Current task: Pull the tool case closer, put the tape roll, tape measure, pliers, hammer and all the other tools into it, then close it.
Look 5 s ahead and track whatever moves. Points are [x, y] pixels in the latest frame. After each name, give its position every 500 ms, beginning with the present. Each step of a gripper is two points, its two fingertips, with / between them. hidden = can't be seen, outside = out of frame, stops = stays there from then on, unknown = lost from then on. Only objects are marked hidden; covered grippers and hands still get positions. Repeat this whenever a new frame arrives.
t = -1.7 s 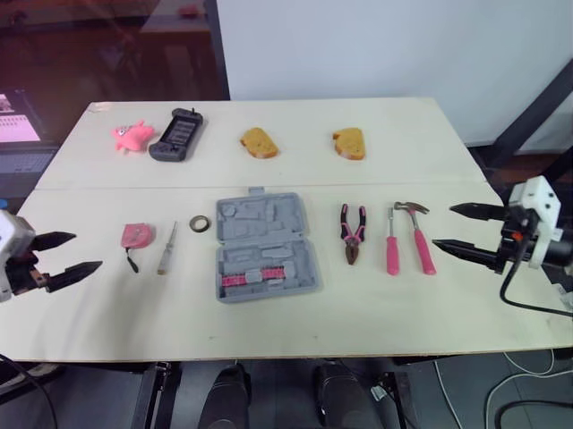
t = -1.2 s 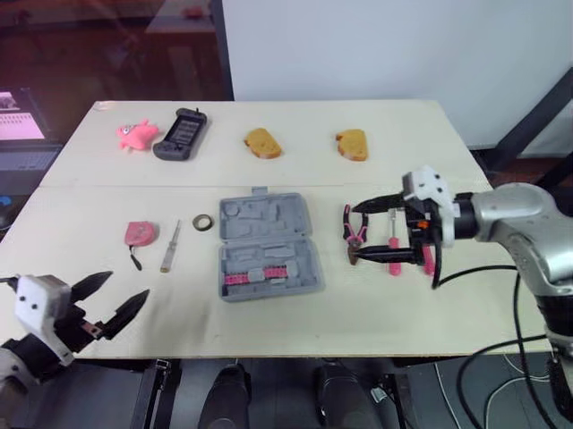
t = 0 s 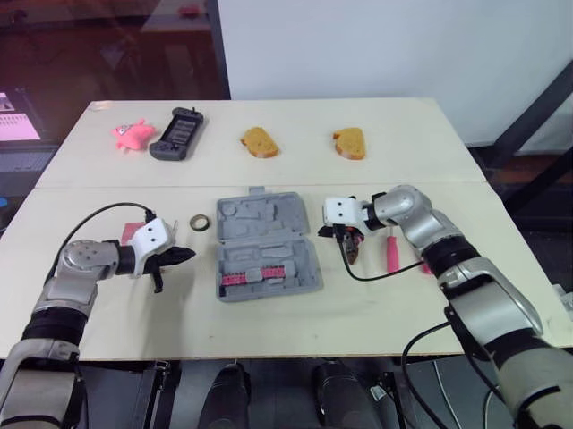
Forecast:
grey tool case: [266, 247] [265, 247] [261, 249] [263, 256] [263, 270] [263, 284] [265, 290] [267, 293] [263, 305] [263, 313] [263, 319]
left gripper: [190, 249]/[196, 254] [211, 250]/[216, 255] [218, 243]/[223, 245] [221, 247]/[225, 249] [218, 264]/[222, 265] [215, 280]/[220, 282] [217, 283]/[221, 284] [218, 285]/[222, 287] [216, 295]/[219, 297] [215, 302]/[219, 304] [214, 307]/[219, 309]
right gripper: [321, 231]/[317, 234] [309, 237]/[306, 240] [301, 238]/[297, 240] [305, 248]/[301, 250] [305, 261]/[302, 263] [306, 274]/[302, 276] [311, 273]/[308, 276] [310, 278]/[305, 281] [307, 290]/[304, 292] [309, 298]/[305, 300] [310, 304]/[306, 306]

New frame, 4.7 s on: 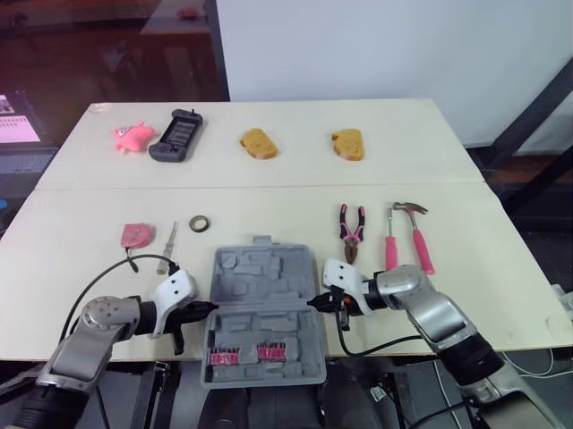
black tape roll: [200, 223] [200, 223] [200, 223] [200, 223] [200, 223] [200, 223] [200, 223] [199, 222] [197, 221] [204, 233] [217, 253]
left gripper: [215, 305]/[219, 307] [214, 308]/[218, 310] [169, 285]/[178, 297] [49, 268]/[84, 290] [96, 244]/[127, 265] [162, 189]/[182, 218] [189, 204]/[199, 228] [197, 216]/[204, 231] [200, 222]/[205, 228] [206, 236]/[210, 241] [217, 256]/[221, 264]
right gripper: [310, 301]/[306, 303] [310, 306]/[306, 307] [349, 287]/[346, 298] [415, 252]/[402, 277] [371, 220]/[363, 251] [325, 196]/[312, 240] [326, 208]/[311, 248] [331, 210]/[313, 248] [334, 210]/[316, 249] [329, 215]/[311, 255] [321, 221]/[305, 262]

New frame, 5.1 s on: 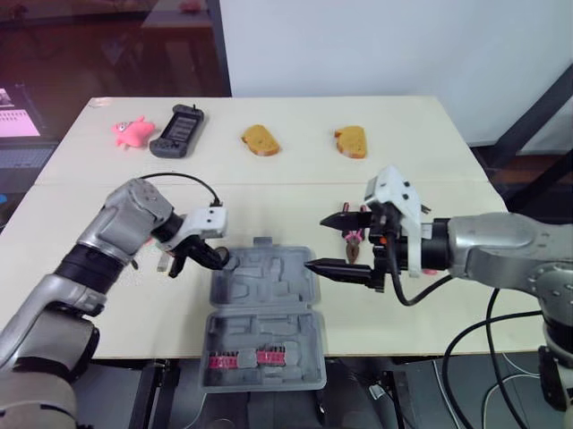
left gripper: [219, 260]/[223, 268] [227, 261]/[229, 269] [230, 258]/[231, 267] [229, 243]/[231, 256] [224, 249]/[227, 255] [230, 251]/[233, 258] [234, 250]/[236, 261] [216, 258]/[220, 269] [110, 272]/[131, 285] [4, 286]/[42, 302] [83, 251]/[118, 271]
right gripper: [320, 223]/[304, 264] [320, 224]/[304, 265] [321, 225]/[304, 267] [320, 223]/[304, 266] [316, 216]/[301, 260] [315, 217]/[302, 262] [318, 217]/[305, 261] [334, 217]/[319, 260] [396, 232]/[378, 267] [458, 247]/[437, 274] [383, 220]/[369, 257]

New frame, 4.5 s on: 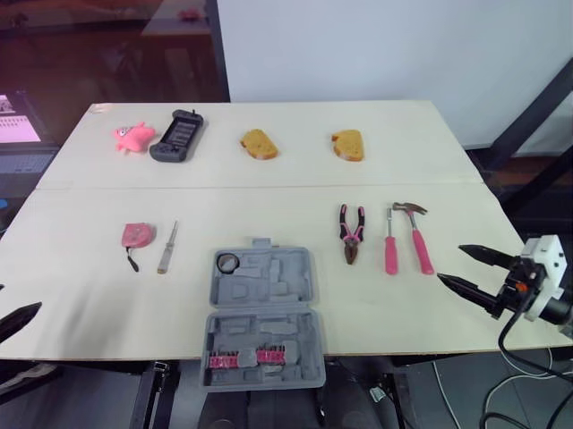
pink tape measure: [138, 234] [138, 234] [138, 234] [138, 234] [138, 234] [140, 233] [140, 234] [135, 266] [132, 294] [129, 308] [127, 314]
left gripper: [4, 286]/[42, 302] [83, 251]/[118, 271] [82, 247]/[127, 251] [94, 247]/[132, 244] [121, 243]/[148, 240] [130, 246]/[147, 243] [135, 250]/[140, 249] [132, 287]/[136, 286] [123, 326]/[137, 329] [112, 356]/[141, 365] [99, 327]/[128, 352]
right gripper: [458, 247]/[437, 274] [383, 220]/[369, 257] [314, 200]/[304, 241] [304, 198]/[293, 236] [306, 198]/[295, 234] [311, 194]/[297, 231] [312, 196]/[298, 234] [305, 205]/[293, 243] [297, 215]/[290, 255] [292, 224]/[292, 268] [286, 231]/[293, 279]

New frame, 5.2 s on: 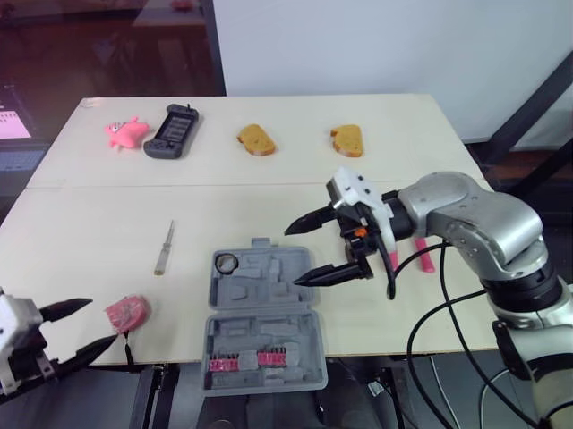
pink tape measure: [127, 314] [129, 312] [133, 307] [164, 284] [235, 236] [250, 238] [264, 240] [330, 271] [339, 301] [343, 308] [344, 308]
left gripper: [93, 300]/[118, 334] [107, 303]/[126, 333] [119, 297]/[136, 324] [156, 272]/[169, 301] [232, 218]/[235, 256] [241, 219]/[243, 259] [250, 220]/[252, 262] [220, 237]/[223, 282] [220, 277]/[221, 332] [232, 267]/[233, 324] [227, 261]/[228, 311]
right gripper: [284, 234]/[293, 282] [285, 230]/[289, 278] [290, 230]/[292, 277] [296, 235]/[293, 273] [303, 247]/[291, 263] [289, 242]/[285, 254] [276, 237]/[279, 244] [331, 265]/[337, 269] [336, 297]/[341, 300] [371, 287]/[368, 291] [358, 279]/[358, 316]

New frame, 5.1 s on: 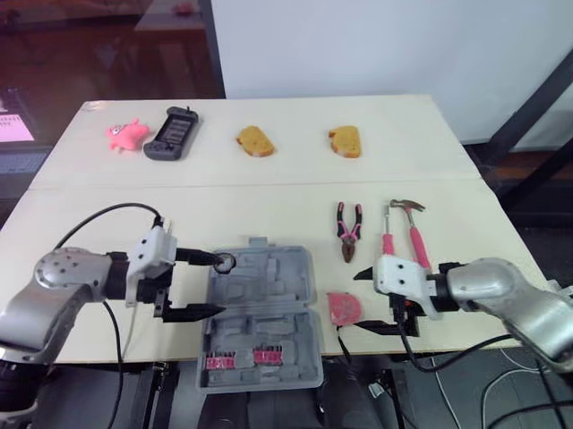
pink tape measure: [344, 308] [344, 308] [346, 307] [342, 279] [307, 262] [294, 260] stops
left gripper: [225, 260]/[227, 308] [221, 270]/[223, 318] [218, 274]/[220, 324] [209, 273]/[212, 322] [196, 276]/[204, 325] [187, 280]/[198, 328] [180, 283]/[192, 332] [181, 281]/[193, 329] [183, 278]/[194, 326] stops
right gripper: [353, 278]/[354, 324] [345, 286]/[346, 329] [340, 290]/[339, 327] [334, 263]/[333, 297] [297, 244]/[300, 279] [284, 242]/[288, 276] [279, 244]/[283, 276] [275, 237]/[277, 275] [271, 236]/[273, 269] [282, 247]/[280, 264] [287, 253]/[285, 267]

